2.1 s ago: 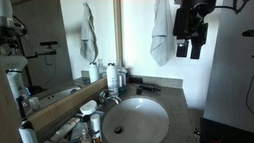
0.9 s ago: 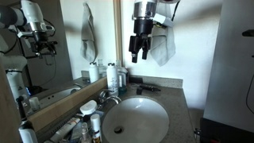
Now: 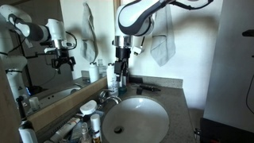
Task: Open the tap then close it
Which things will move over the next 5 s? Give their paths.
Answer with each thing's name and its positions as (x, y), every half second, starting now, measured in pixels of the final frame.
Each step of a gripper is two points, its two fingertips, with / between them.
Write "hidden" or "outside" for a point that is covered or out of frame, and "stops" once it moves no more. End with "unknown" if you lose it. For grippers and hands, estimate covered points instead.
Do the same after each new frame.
gripper: (124, 76)/(119, 81) (119, 84)/(114, 89) (116, 88)/(111, 93) (113, 91)/(111, 93) (113, 91)/(111, 93) (111, 90)/(110, 92) (109, 88)/(107, 90) stops

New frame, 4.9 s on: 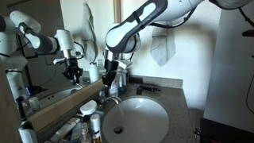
gripper: (109, 88)/(107, 90) (109, 88)/(107, 90) (109, 88)/(107, 90) (109, 88)/(107, 90) (110, 88)/(108, 90) (112, 90)/(110, 91) (114, 91)/(112, 93) stops

